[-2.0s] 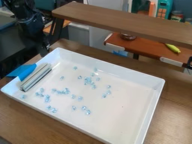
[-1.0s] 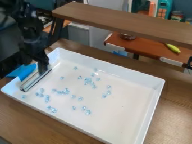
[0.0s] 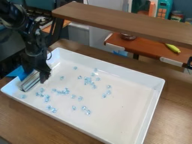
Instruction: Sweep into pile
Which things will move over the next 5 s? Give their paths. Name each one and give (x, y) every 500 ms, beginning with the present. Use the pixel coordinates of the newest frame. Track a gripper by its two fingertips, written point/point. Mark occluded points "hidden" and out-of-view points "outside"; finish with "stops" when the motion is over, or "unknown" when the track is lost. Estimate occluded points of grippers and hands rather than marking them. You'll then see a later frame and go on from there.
silver aluminium bar: (36, 77) (35, 80) (33, 82) (32, 85) (42, 90) (55, 96) (68, 102) (61, 85) (45, 79) (38, 86) (54, 96)
light blue crystal beads: (71, 92) (71, 92) (71, 92) (71, 92) (72, 92) (73, 93) (74, 94) (74, 94) (74, 94) (74, 94) (76, 95)
black robot gripper: (28, 74)/(42, 83) (27, 76)/(39, 85) (26, 79)/(36, 86) (25, 82)/(33, 88) (36, 87)/(44, 92) (50, 92)/(58, 97) (64, 97)/(73, 103) (57, 81)/(65, 86) (40, 75)/(48, 80) (33, 83)/(40, 88) (50, 92)/(58, 97)

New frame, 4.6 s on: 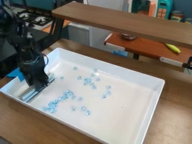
silver aluminium bar: (37, 87) (58, 98) (71, 101) (67, 91) (46, 81) (50, 92) (59, 99) (82, 114) (95, 116) (88, 97) (60, 75)
light blue crystal beads: (74, 94) (76, 95) (78, 96) (78, 96) (78, 96) (78, 96) (78, 96) (90, 106) (100, 111) (103, 111) (103, 111)
black robot gripper: (32, 85)/(39, 90) (54, 94)/(62, 99) (68, 96)/(76, 101) (63, 88)/(70, 92) (40, 79)/(47, 84) (45, 89)/(52, 95) (56, 94)/(63, 100) (80, 109)/(89, 115) (93, 110)/(103, 115) (84, 90)/(94, 94) (56, 70)/(65, 74)

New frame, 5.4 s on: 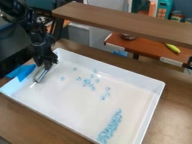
silver aluminium bar: (43, 71) (47, 70) (57, 72) (67, 75) (85, 81) (94, 85) (106, 95) (114, 99) (102, 86) (93, 82) (101, 93)
light blue crystal beads: (103, 111) (104, 109) (104, 109) (105, 110) (106, 110) (109, 112) (113, 115) (114, 117) stops
black robot gripper: (39, 66)/(47, 70) (44, 66)/(52, 70) (54, 68)/(62, 72) (65, 71)/(73, 76) (83, 77)/(90, 81) (90, 82)/(97, 87) (100, 92)/(107, 98) (108, 96)/(115, 102) (97, 83)/(103, 89) (89, 79)/(94, 85) (97, 90)/(102, 96)

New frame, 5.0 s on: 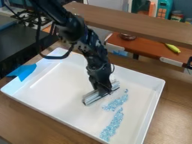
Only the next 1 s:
silver aluminium bar: (101, 93) (104, 103) (105, 117)
light blue crystal beads: (114, 117) (115, 118) (119, 122)
black robot gripper: (97, 90)/(102, 96) (98, 100)/(104, 107) (99, 114)/(106, 121)

